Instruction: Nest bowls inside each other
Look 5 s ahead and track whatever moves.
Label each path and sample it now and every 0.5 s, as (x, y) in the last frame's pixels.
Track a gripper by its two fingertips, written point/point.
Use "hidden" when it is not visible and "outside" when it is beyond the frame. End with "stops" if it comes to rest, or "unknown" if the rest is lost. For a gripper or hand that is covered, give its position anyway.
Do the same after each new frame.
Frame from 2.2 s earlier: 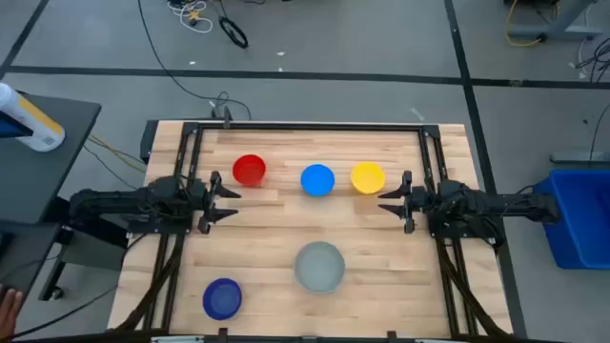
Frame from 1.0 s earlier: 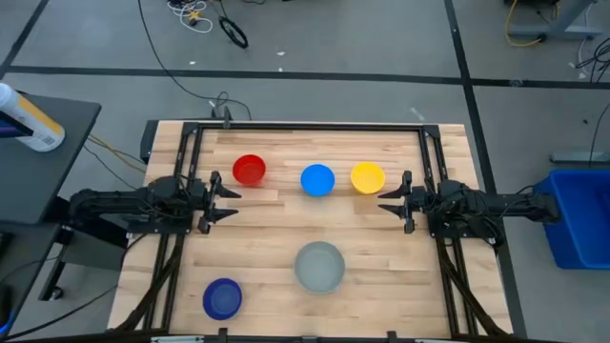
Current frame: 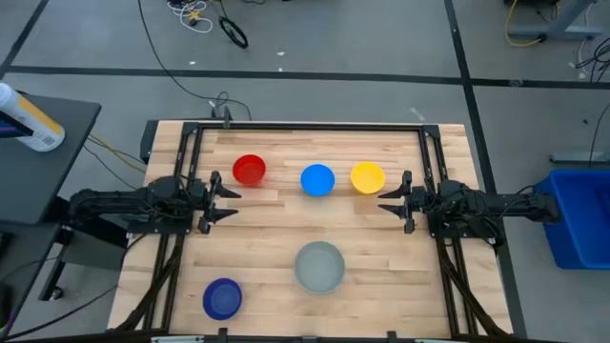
robot's right gripper: (378, 205)/(378, 197) (378, 205)/(378, 197) (378, 205)/(378, 197) (379, 203)/(379, 195) (379, 190)/(380, 183) (370, 190)/(372, 182) (347, 187)/(350, 178) (322, 192)/(324, 184) (319, 198)/(321, 188) (320, 196)/(323, 184) (310, 201)/(313, 189)

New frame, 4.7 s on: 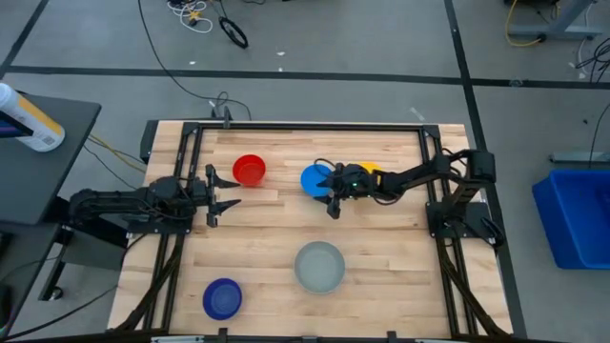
light blue bowl: (317, 180) (317, 180) (318, 180) (312, 187) (304, 195) (306, 214) (310, 232) (316, 248) (319, 259) (319, 262) (323, 266)
robot's right gripper: (314, 199)/(317, 186) (311, 201)/(313, 190) (313, 197)/(315, 191) (312, 197)/(312, 197) (299, 211)/(299, 211) (293, 236)/(293, 236) (313, 256)/(313, 256) (316, 272)/(316, 271) (316, 276)/(316, 276) (318, 276)/(318, 276) (318, 280)/(319, 271)

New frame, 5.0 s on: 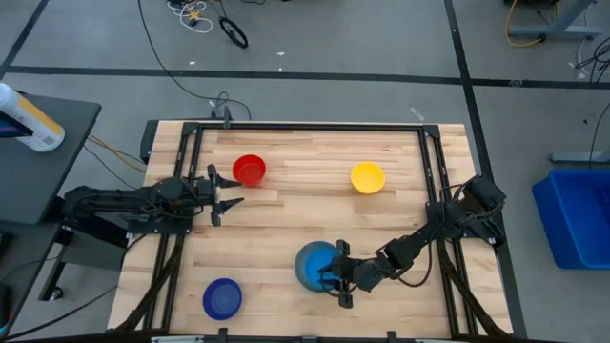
yellow bowl: (368, 177) (368, 177) (368, 177) (368, 177) (368, 177) (369, 177) (370, 176) (372, 176) (363, 183) (346, 195) (331, 217)
robot's right gripper: (318, 280)/(319, 271) (313, 262)/(315, 248) (324, 218)/(327, 206) (353, 202)/(358, 191) (357, 192)/(363, 183) (361, 193)/(366, 184) (362, 194)/(366, 186) (364, 191)/(366, 187) (355, 189)/(355, 189) (343, 203)/(343, 203) (324, 238)/(324, 237)

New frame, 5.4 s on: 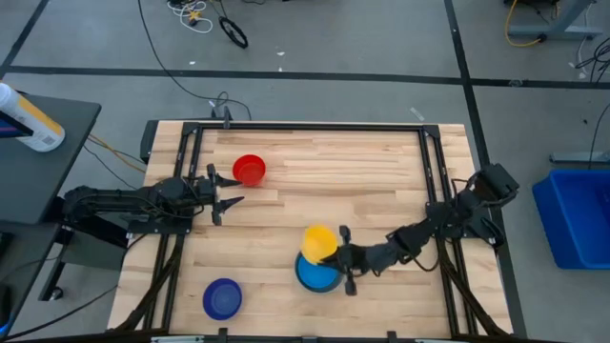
yellow bowl: (319, 244) (326, 253) (324, 259) (321, 263) stops
robot's right gripper: (318, 263)/(318, 263) (324, 271)/(324, 271) (323, 277)/(323, 277) (316, 285)/(316, 284) (319, 283)/(319, 283) (316, 280)/(316, 280) (315, 285)/(314, 272) (310, 266)/(309, 250) (341, 228)/(342, 215) (368, 202)/(371, 195) (368, 212)/(370, 203)

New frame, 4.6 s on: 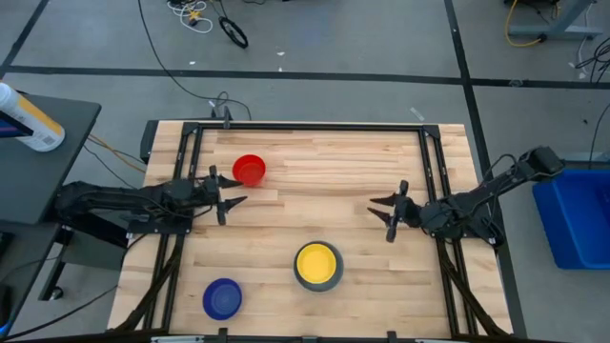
red bowl: (249, 171) (249, 171) (249, 171) (251, 167) (244, 169) (256, 171) (275, 182) (277, 189) (291, 210) (310, 236) (317, 252)
robot's left gripper: (244, 184)/(247, 197) (245, 182)/(250, 193) (245, 179)/(251, 189) (250, 179)/(254, 188) (253, 184)/(253, 184) (261, 186)/(261, 186) (278, 200)/(278, 200) (278, 207)/(278, 207) (281, 224)/(281, 224) (311, 258)/(311, 258) (311, 274)/(311, 274)
robot's right gripper: (368, 208)/(370, 200) (368, 212)/(370, 203) (368, 213)/(370, 203) (368, 216)/(370, 206) (368, 216)/(370, 206) (368, 217)/(370, 206) (368, 221)/(370, 208) (388, 220)/(389, 204) (399, 221)/(400, 203) stops

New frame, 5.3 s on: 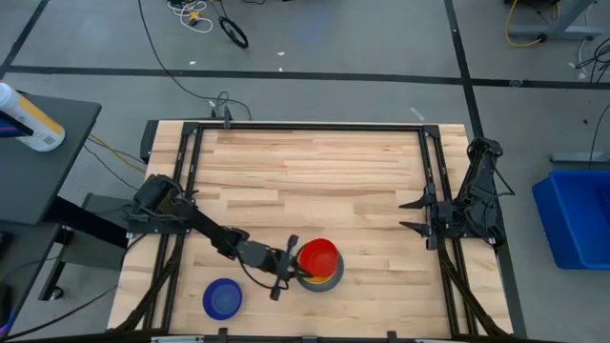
dark blue bowl: (222, 299) (222, 299) (222, 299) (222, 299) (222, 299) (222, 299) (222, 299) (222, 300) (226, 301) (239, 294) (258, 273)
robot's left gripper: (313, 276)/(313, 276) (312, 278)/(312, 278) (311, 278)/(311, 278) (310, 279)/(310, 279) (315, 275)/(312, 284) (286, 265)/(281, 282) (245, 278)/(243, 295) (235, 275)/(235, 291) (234, 279)/(233, 291) (238, 279)/(238, 279) (252, 256)/(252, 256)

